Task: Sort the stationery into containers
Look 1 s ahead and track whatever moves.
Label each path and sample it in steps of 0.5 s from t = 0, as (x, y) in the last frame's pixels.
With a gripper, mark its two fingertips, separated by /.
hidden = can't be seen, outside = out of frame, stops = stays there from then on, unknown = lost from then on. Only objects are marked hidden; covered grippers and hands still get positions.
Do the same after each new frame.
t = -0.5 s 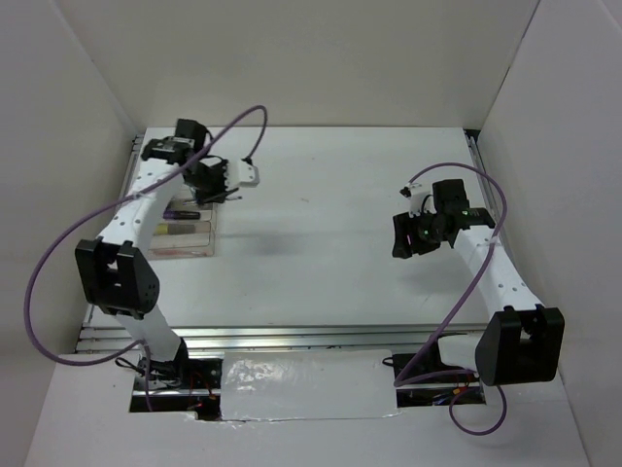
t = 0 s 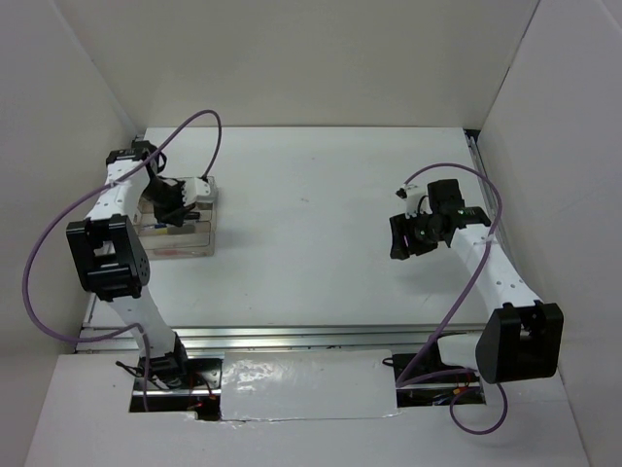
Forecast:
thin blue pen: (169, 225) (175, 234) (183, 234)
robot's left gripper: (182, 223)/(182, 225) (184, 230)/(185, 240) (210, 172)/(228, 195)
robot's right gripper: (391, 256)/(407, 250) (391, 256)/(408, 250) (394, 243)/(424, 234)

